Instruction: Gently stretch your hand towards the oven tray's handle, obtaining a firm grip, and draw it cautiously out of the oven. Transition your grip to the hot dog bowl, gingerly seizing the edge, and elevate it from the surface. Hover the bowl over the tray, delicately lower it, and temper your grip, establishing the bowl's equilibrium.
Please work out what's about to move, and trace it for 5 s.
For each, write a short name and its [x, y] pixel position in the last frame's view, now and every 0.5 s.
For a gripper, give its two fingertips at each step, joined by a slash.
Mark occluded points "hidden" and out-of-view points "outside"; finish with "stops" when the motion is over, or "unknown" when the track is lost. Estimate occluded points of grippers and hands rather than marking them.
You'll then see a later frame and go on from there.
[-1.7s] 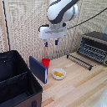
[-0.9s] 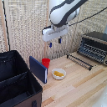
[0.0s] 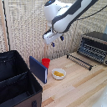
gripper: [62, 40]/[54, 45] [64, 40]/[58, 47] [68, 40]/[63, 47] [73, 41]/[69, 49] [79, 43]/[74, 50] [85, 43]/[80, 50] [87, 44]/[82, 51] [91, 44]/[86, 51] [92, 48]/[87, 55] [92, 48]/[88, 54] [91, 48]/[89, 51]

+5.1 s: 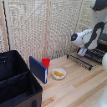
metal oven tray: [98, 48] [97, 47] [94, 49] [91, 50] stops
gripper: [91, 49]/[90, 50] [88, 50]/[88, 50] [82, 52]/[82, 52] [80, 54]/[80, 54] [79, 52]/[76, 56] [78, 47]/[73, 53] [78, 43]/[72, 49] [77, 42]/[70, 47] [73, 42]/[65, 47] [66, 45]/[58, 49] [64, 47]/[55, 52]

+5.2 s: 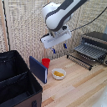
white bowl with hot dog: [59, 74] [59, 74] [59, 74] [59, 74] [59, 74] [60, 74] [61, 73] [61, 73] [62, 73] [59, 70] [58, 66]
gripper: [65, 48]/[56, 52] [70, 50]/[60, 54] [74, 54]/[64, 58] [74, 59]/[64, 62] [73, 65]/[64, 67] [75, 68]/[66, 70] [75, 71]/[66, 73] [74, 72]/[66, 74] [69, 71]/[68, 72] [66, 69]/[65, 69] [65, 64]/[65, 65]

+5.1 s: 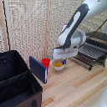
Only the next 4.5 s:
white bowl with hot dog: [58, 65] [58, 53] [58, 45] [58, 40] [62, 36] [69, 36] [78, 38] [81, 42] [83, 46] [84, 48]
gripper: [65, 63]/[64, 63] [65, 51]/[64, 51] [62, 44]/[62, 44] [62, 40]/[62, 40] [68, 36]/[67, 36] [76, 36]/[75, 36] [85, 39]/[85, 39] [89, 42]/[88, 42] [90, 47]/[90, 47] [92, 48]/[92, 48]

